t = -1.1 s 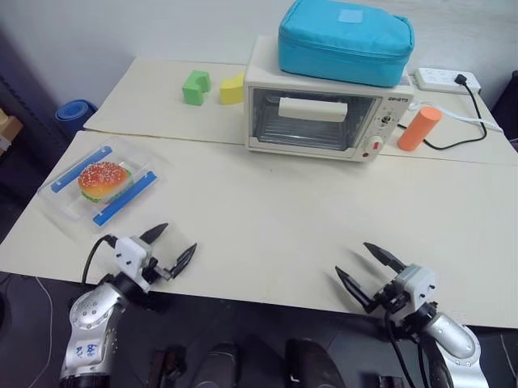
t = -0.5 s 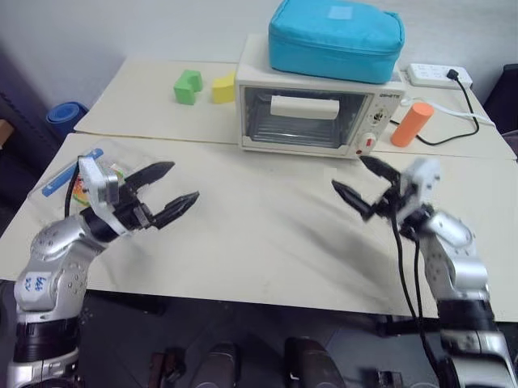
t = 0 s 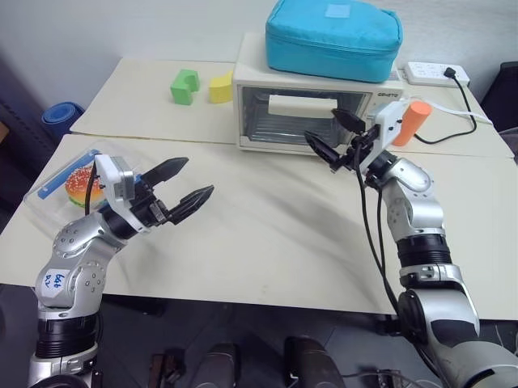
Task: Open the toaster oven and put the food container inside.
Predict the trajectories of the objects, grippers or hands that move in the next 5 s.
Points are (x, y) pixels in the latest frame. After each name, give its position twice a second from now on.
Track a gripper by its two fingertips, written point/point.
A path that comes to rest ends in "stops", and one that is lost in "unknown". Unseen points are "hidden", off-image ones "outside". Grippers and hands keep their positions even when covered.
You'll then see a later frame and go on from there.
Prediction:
glass toaster oven door: (300, 119) (300, 118) (289, 117) (289, 117) (289, 121) (288, 129) (286, 146) (291, 162) (287, 175) (287, 175) (292, 177)
clear food container with burger: (86, 191) (84, 191) (74, 195) (74, 195) (74, 195) (73, 195) (74, 195) (81, 192) (81, 191) (83, 190) (88, 188)
left gripper: (189, 158)/(214, 186) (190, 156)/(216, 182) (200, 154)/(223, 181) (200, 156)/(223, 182) (198, 154)/(221, 179) (199, 140)/(218, 160) (218, 112)/(220, 115) (237, 149)/(239, 152) (212, 188)/(214, 192) (48, 232)/(52, 239) (17, 230)/(21, 236)
right gripper: (304, 131)/(332, 110) (296, 145)/(323, 121) (305, 129)/(333, 105) (301, 144)/(329, 122) (298, 145)/(327, 123) (289, 157)/(319, 134) (291, 185)/(319, 161) (323, 215)/(349, 188) (347, 227)/(373, 196) (299, 233)/(313, 189) (288, 236)/(301, 191)

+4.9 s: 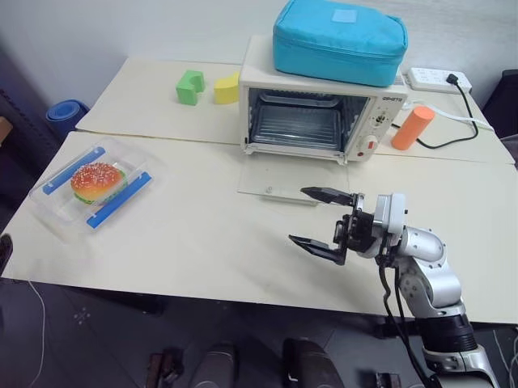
glass toaster oven door: (294, 177) (284, 175) (284, 175) (291, 177) (287, 175) (283, 175) (287, 175) (283, 175) (282, 175) (278, 174) (279, 167)
clear food container with burger: (91, 187) (76, 192) (93, 182) (234, 145) (285, 160) (280, 159) (286, 156) (287, 127) (286, 116) stops
left gripper: (7, 234)/(11, 240) (55, 213)/(58, 218) (53, 196)/(55, 200) (185, 140)/(187, 144) (242, 143)/(244, 147) (189, 136)/(208, 144) (257, 183)/(259, 187) (256, 150)/(259, 154) (241, 143)/(244, 147) (205, 172)/(210, 183) (188, 182)/(197, 216)
right gripper: (288, 235)/(300, 190) (289, 238)/(302, 193) (293, 236)/(307, 192) (324, 237)/(345, 201) (333, 242)/(360, 209) (329, 230)/(345, 206) (319, 192)/(321, 188) (308, 158)/(309, 154) (307, 153)/(309, 150) (328, 181)/(330, 178) (325, 195)/(327, 192)

